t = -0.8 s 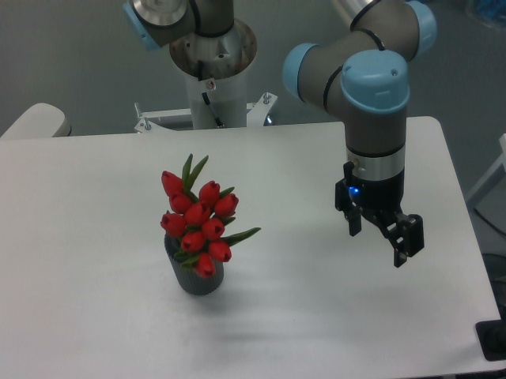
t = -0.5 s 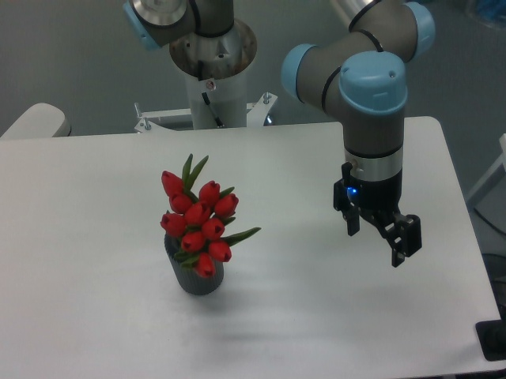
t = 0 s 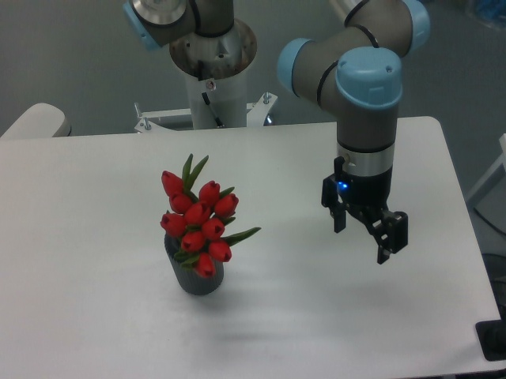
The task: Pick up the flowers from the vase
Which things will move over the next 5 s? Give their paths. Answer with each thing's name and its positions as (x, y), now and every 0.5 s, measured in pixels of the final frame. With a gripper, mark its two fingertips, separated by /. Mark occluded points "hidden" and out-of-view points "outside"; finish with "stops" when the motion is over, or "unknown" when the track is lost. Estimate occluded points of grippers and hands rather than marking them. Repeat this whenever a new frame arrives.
red tulip bouquet: (200, 222) (200, 222) (200, 222) (200, 222) (200, 222) (199, 222) (198, 223) (194, 224) (188, 222) (182, 221) (189, 219)
gripper: (382, 259)/(342, 231) (338, 249)/(300, 222) (280, 245)/(243, 216) (249, 237)/(210, 205) (233, 238)/(196, 204) (212, 245)/(178, 209) (208, 249)/(175, 214) (201, 249)/(169, 212) (193, 246)/(173, 223) (190, 244)/(176, 228) (190, 241)/(180, 230)

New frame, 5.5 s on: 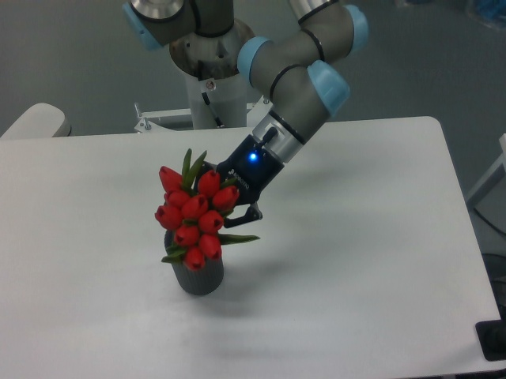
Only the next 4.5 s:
red tulip bouquet: (197, 216) (207, 198) (215, 178) (223, 160) (233, 145) (255, 128) (312, 153) (359, 200) (387, 237) (387, 242)
gripper: (201, 237)/(190, 226) (208, 223)/(196, 212) (214, 209)/(201, 198) (225, 193)/(210, 182) (234, 179)/(218, 169) (241, 163)/(223, 153) (304, 189)/(285, 180) (360, 242)/(341, 234) (383, 265)/(365, 258) (381, 266)/(364, 258)

